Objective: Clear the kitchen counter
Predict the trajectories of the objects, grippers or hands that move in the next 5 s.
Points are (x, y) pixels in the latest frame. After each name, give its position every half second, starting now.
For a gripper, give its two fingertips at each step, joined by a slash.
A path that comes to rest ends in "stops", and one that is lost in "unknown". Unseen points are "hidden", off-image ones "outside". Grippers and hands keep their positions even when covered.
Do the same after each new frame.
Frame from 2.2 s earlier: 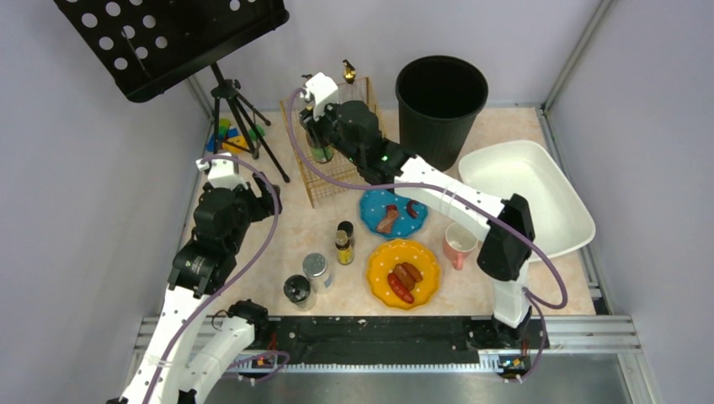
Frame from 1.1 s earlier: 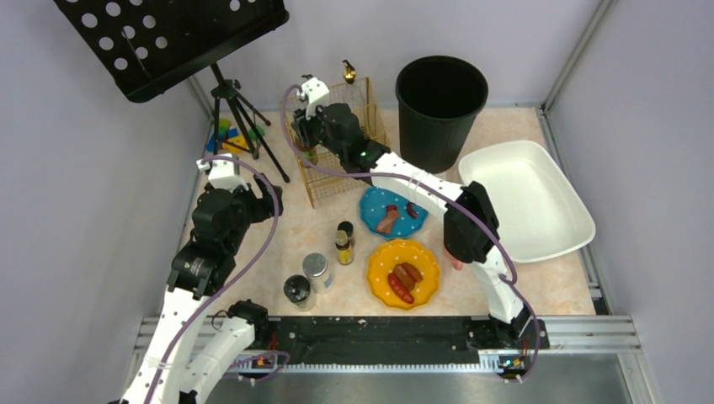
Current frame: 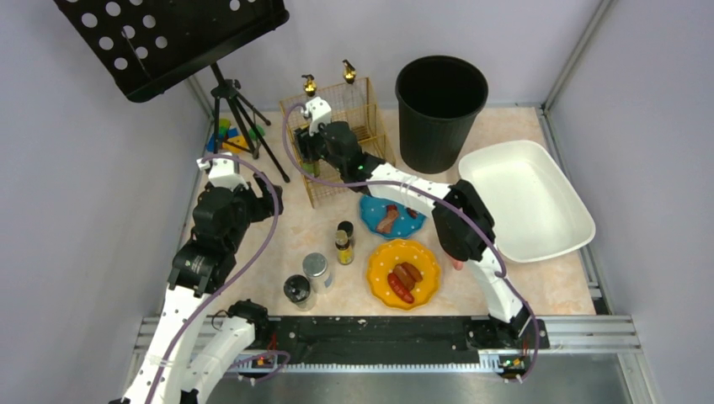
glass jar with silver lid: (318, 271) (318, 271) (318, 271) (318, 271) (318, 271) (318, 271) (318, 271) (318, 271) (317, 270) (315, 264) (303, 221)
robot's right gripper: (293, 142)/(309, 133) (291, 139)/(314, 123) (317, 154)/(342, 137) (322, 189)/(343, 169) (313, 270)/(323, 239) (320, 290)/(321, 251) (312, 287)/(311, 249) (312, 286)/(311, 250) (311, 280)/(311, 259) (311, 277)/(311, 255) (293, 224)/(300, 200)

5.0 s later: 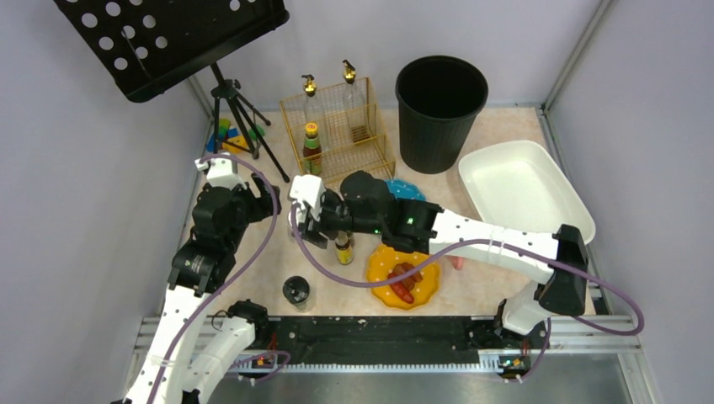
glass jar with silver lid: (303, 224) (316, 184) (331, 146) (343, 116) (339, 138) (338, 146) stops
robot's right gripper: (294, 230)/(300, 206) (319, 120)/(339, 104) (320, 119)/(339, 108) (331, 107)/(350, 99) (327, 130)/(345, 123) (326, 136)/(343, 129) (328, 137)/(348, 130) (329, 125)/(357, 114) (325, 198)/(344, 171) (321, 286)/(319, 245) (310, 309)/(304, 271)

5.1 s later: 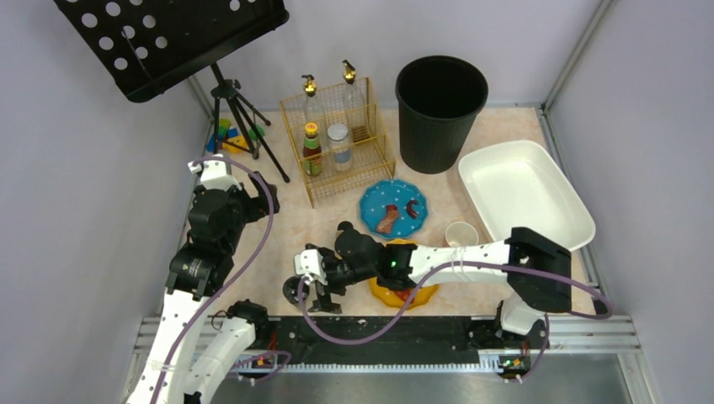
glass jar with black lid: (299, 292) (299, 292) (299, 292) (299, 289) (299, 278) (299, 267) (306, 213) (340, 146) (357, 122) (361, 122) (362, 131)
robot's right gripper: (308, 310)/(303, 272) (295, 304)/(292, 266) (292, 307)/(290, 270) (293, 307)/(291, 278) (291, 303)/(289, 281) (291, 282)/(293, 258) (286, 219)/(298, 196) (329, 130)/(350, 118) (349, 113)/(369, 104) (354, 115)/(373, 108) (355, 125)/(374, 118)

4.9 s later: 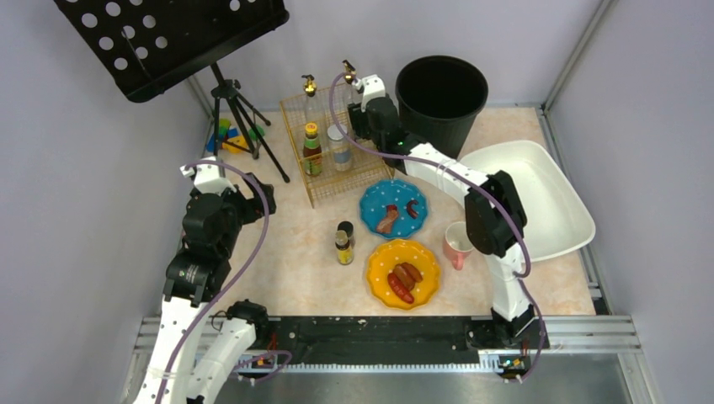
glass jar with black lid: (363, 127) (361, 141) stops
robot's right gripper: (356, 121)/(375, 115) (353, 130)/(371, 124) (353, 131)/(371, 125) (351, 130)/(375, 122) (361, 124)/(387, 115) (338, 190)/(357, 167) (340, 243)/(347, 213) (337, 254)/(341, 226) (333, 249)/(336, 227) stops

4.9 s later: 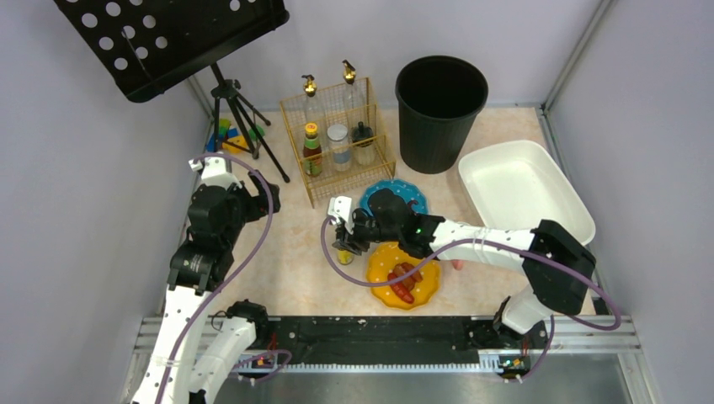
small yellow-labelled bottle: (344, 248) (344, 248) (341, 249) (334, 248) (310, 190) (323, 168) (332, 158) (330, 165) (331, 171) stops
robot's right gripper: (333, 245)/(335, 232) (331, 243)/(333, 233) (329, 245)/(331, 235) (323, 244)/(326, 234) (303, 179)/(309, 170) (313, 156)/(321, 149) (322, 143)/(330, 137) (320, 150)/(328, 145) (322, 155)/(329, 150) (319, 156)/(335, 147) (325, 160)/(347, 147)

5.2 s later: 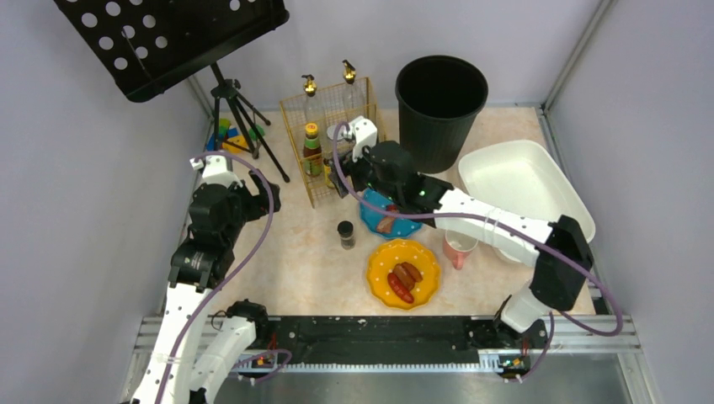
small black-capped spice shaker: (346, 234) (346, 234) (346, 234) (346, 233) (346, 224) (347, 203) (354, 161) (354, 148) (350, 158) (349, 164) (349, 164)
robot's right gripper: (329, 175)/(353, 158) (341, 227)/(364, 206) (330, 240)/(353, 219) (333, 237)/(350, 222) (338, 231)/(348, 223) (337, 196)/(349, 188) (353, 141)/(367, 136) (348, 144)/(360, 140) (346, 159)/(358, 155) (342, 161)/(356, 156) (342, 160)/(363, 152)

